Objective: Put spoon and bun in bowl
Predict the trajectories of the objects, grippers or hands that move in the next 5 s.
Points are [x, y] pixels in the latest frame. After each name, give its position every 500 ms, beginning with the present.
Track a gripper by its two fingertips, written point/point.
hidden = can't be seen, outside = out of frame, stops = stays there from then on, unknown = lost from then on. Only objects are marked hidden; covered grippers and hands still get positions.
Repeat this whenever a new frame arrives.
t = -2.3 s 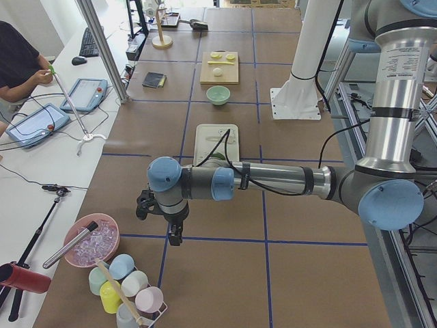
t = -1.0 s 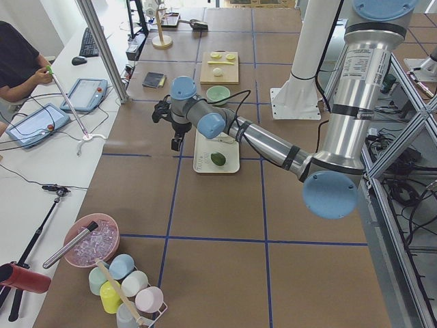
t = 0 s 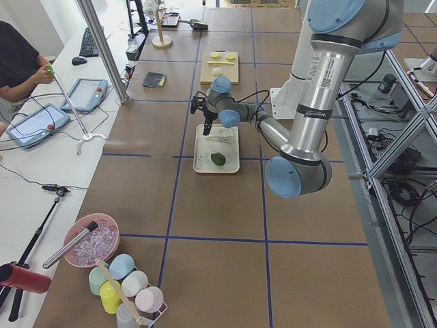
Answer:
white spoon: [221, 139] [221, 139] [221, 139] [221, 139] [221, 139] [221, 138] [221, 133] [219, 124] [216, 109] [213, 98] [213, 92]
robot's left gripper: [204, 134]/[207, 121] [208, 137]/[210, 126] [210, 141]/[211, 131] [211, 141]/[212, 132] [213, 141]/[214, 134] [214, 141]/[215, 136] [215, 138]/[216, 135] [214, 124]/[215, 121] [211, 106]/[211, 103] [210, 96]/[209, 94] [210, 91]/[209, 88]
robot's right gripper: [205, 5]/[205, 0] [204, 8]/[204, 4] [203, 10]/[204, 6] [203, 11]/[204, 7] [204, 16]/[205, 12] [203, 23]/[204, 18] [202, 34]/[204, 29] [207, 54]/[209, 48] [212, 67]/[214, 60] [214, 72]/[216, 65] [217, 75]/[218, 67]

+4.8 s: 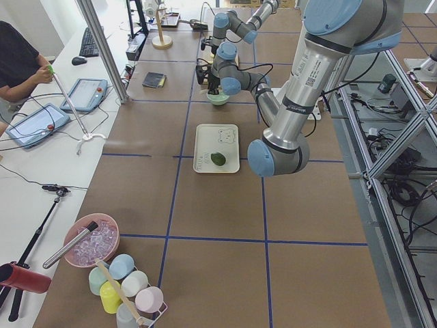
robot's left gripper: [210, 92]/[209, 90] [209, 89]/[208, 87] [209, 88]/[208, 85] [208, 90]/[207, 88] [208, 93]/[206, 87] [207, 94]/[205, 79] [193, 102]/[194, 87] [172, 112]/[177, 99] [161, 132]/[169, 119] [156, 155]/[168, 142] [153, 176]/[166, 162]
robot's right gripper: [216, 73]/[217, 66] [218, 75]/[219, 70] [217, 73]/[218, 71] [215, 68]/[216, 67] [215, 66]/[215, 65] [213, 66]/[213, 66] [215, 73]/[215, 72] [217, 84]/[217, 83] [216, 87]/[216, 86] [216, 87]/[216, 81] [216, 87]/[216, 81]

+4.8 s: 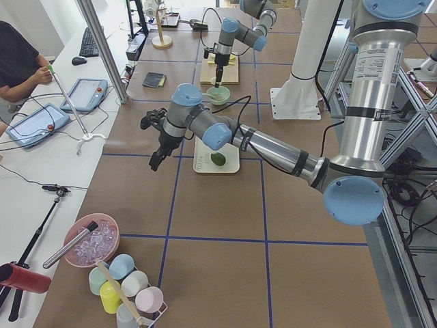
robot's left gripper: [154, 168]/[168, 154] [154, 194]/[167, 177] [158, 214]/[172, 194] [169, 224]/[180, 202] [178, 232]/[187, 209] [183, 238]/[190, 213] [183, 238]/[190, 214] [183, 238]/[190, 214] [185, 240]/[192, 216] stops
robot's right gripper: [216, 87]/[216, 81] [216, 87]/[216, 81] [214, 85]/[214, 78] [208, 62]/[209, 54] [202, 35]/[201, 28] [205, 15]/[203, 8] [209, 3]/outside outside stops

